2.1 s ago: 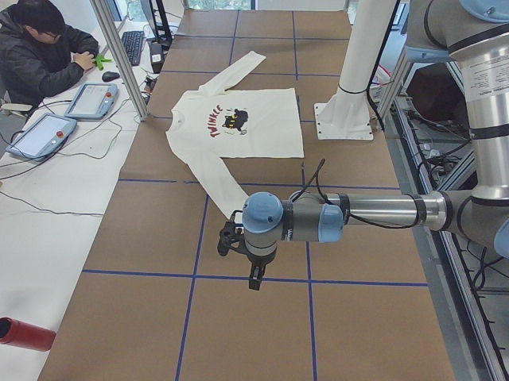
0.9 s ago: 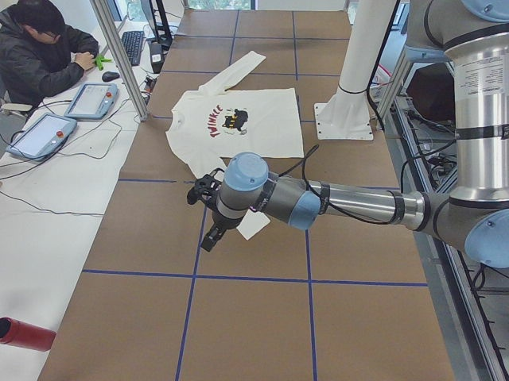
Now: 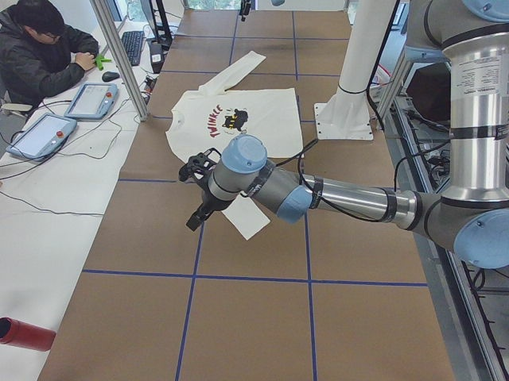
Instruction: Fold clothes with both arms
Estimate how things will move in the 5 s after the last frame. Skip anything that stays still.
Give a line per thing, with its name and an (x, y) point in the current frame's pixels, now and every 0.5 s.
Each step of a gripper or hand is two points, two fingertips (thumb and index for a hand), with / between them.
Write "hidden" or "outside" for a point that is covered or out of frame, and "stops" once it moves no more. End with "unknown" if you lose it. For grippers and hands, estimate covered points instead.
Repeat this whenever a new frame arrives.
hand on the right: (93, 61)/(89, 70) (92, 62)/(88, 72) (92, 62)/(87, 74) (91, 63)/(86, 76) (90, 63)/(85, 77) stops
robot's right gripper: (243, 23)/(241, 18) (248, 46)/(247, 42) (254, 52)/(253, 49) (254, 53)/(253, 50) (253, 54)/(252, 51) (253, 54)/(252, 51) (253, 54)/(252, 51) (253, 54)/(252, 52) (251, 53)/(251, 53) (248, 49)/(247, 49) (238, 42)/(238, 42)

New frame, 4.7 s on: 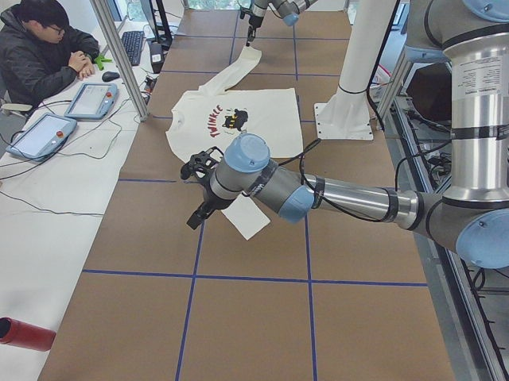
robot's left gripper: (194, 225)/(214, 205) (194, 225)/(214, 205) (193, 224)/(214, 204) (193, 224)/(213, 204) (194, 225)/(214, 205) (194, 225)/(214, 205) (191, 219)/(211, 199) (199, 199)/(219, 182) (223, 203)/(237, 186) (245, 216)/(258, 200) (254, 225)/(267, 211)
robot's right gripper: (246, 45)/(246, 45) (233, 41)/(233, 41) (213, 48)/(213, 48) (194, 84)/(194, 84) (202, 109)/(202, 108) (203, 116)/(206, 111) (199, 110)/(206, 98) (192, 80)/(197, 68) (203, 51)/(203, 40) (226, 36)/(223, 26) (232, 33)/(228, 25)

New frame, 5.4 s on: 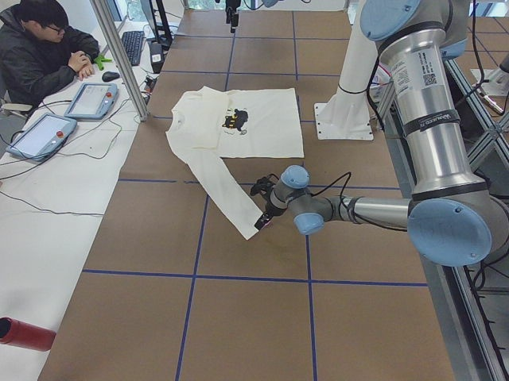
cream long-sleeve shirt: (230, 141) (230, 141) (230, 140) (229, 140) (229, 140) (228, 136) (230, 133) (232, 129) (233, 126) stops
robot's left gripper: (258, 228)/(270, 215) (258, 230)/(271, 218) (260, 229)/(272, 219) (262, 226)/(268, 220) (250, 215)/(250, 214) (212, 187)/(212, 186) (187, 139)/(187, 138) (186, 104)/(186, 104) (210, 93)/(210, 93) (219, 89)/(219, 88) (221, 83)/(224, 77)

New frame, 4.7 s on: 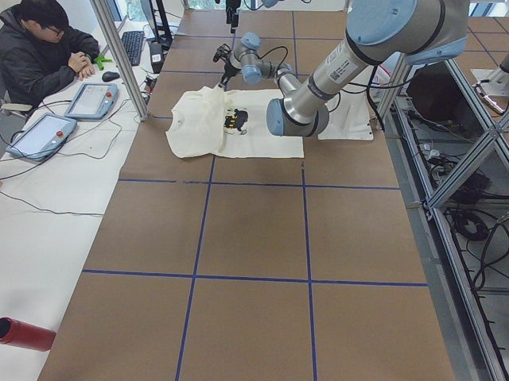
robot's left gripper: (220, 86)/(220, 86) (221, 82)/(226, 72) (228, 98)/(236, 86) (250, 119)/(257, 103) (276, 141)/(277, 126) (294, 154)/(292, 144) (296, 158)/(294, 149) (298, 158)/(296, 150) (301, 158)/(299, 150) stops
robot's right gripper: (233, 34)/(229, 25) (233, 35)/(229, 26) (237, 45)/(236, 38) (265, 61)/(267, 56) (283, 71)/(287, 67) stops

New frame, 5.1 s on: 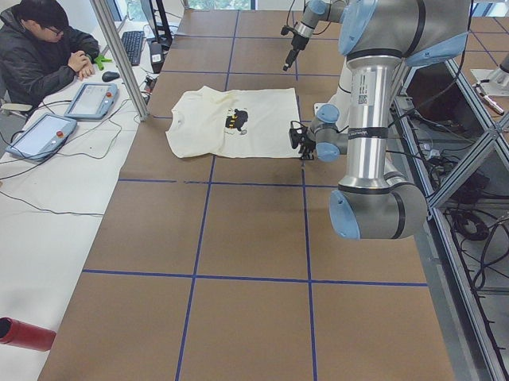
cream long-sleeve shirt: (235, 124) (235, 124) (234, 124) (234, 123) (234, 123) (233, 123) (233, 123) (233, 123) (233, 122) (233, 120) (248, 116)
robot's left gripper: (301, 159)/(300, 153) (301, 157)/(300, 156) (300, 152)/(300, 152) (298, 145)/(298, 145) (295, 144)/(295, 144) (294, 143)/(294, 142) (294, 143)/(294, 142) (294, 142)/(294, 141) (294, 141)/(294, 141) (296, 139)/(296, 139) (316, 113)/(316, 113)
robot's right gripper: (284, 71)/(288, 68) (284, 72)/(288, 68) (285, 75)/(289, 71) (290, 79)/(294, 75) (290, 86)/(293, 82) (290, 90)/(293, 87) (291, 91)/(294, 87) (292, 91)/(294, 89) (292, 90)/(292, 90) (292, 82)/(292, 81) (301, 53)/(301, 53)

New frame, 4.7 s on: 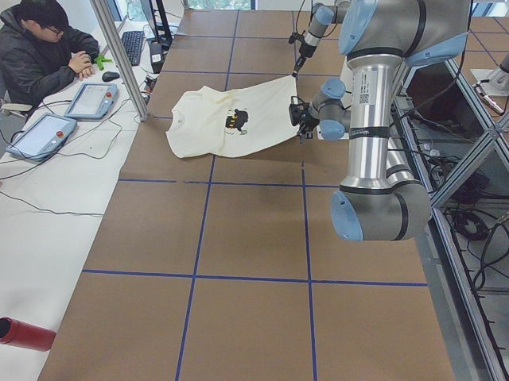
cream long-sleeve shirt: (233, 120) (258, 114) (254, 116) (244, 118) (238, 120) (237, 121) stops
robot's left gripper: (302, 130)/(302, 130) (320, 106)/(320, 106) (287, 102)/(287, 102) (245, 111)/(246, 111) (223, 127)/(223, 127) (209, 141)/(209, 141) (208, 147)/(208, 146) (214, 148)/(218, 138) (244, 156)/(248, 139) (258, 160)/(259, 150) (266, 158)/(266, 148)
robot's right gripper: (295, 72)/(295, 72) (300, 45)/(300, 45) (282, 40)/(282, 40) (251, 43)/(251, 43) (226, 62)/(226, 62) (214, 77)/(214, 77) (215, 84)/(216, 83) (214, 80)/(217, 73) (215, 77)/(219, 68) stops

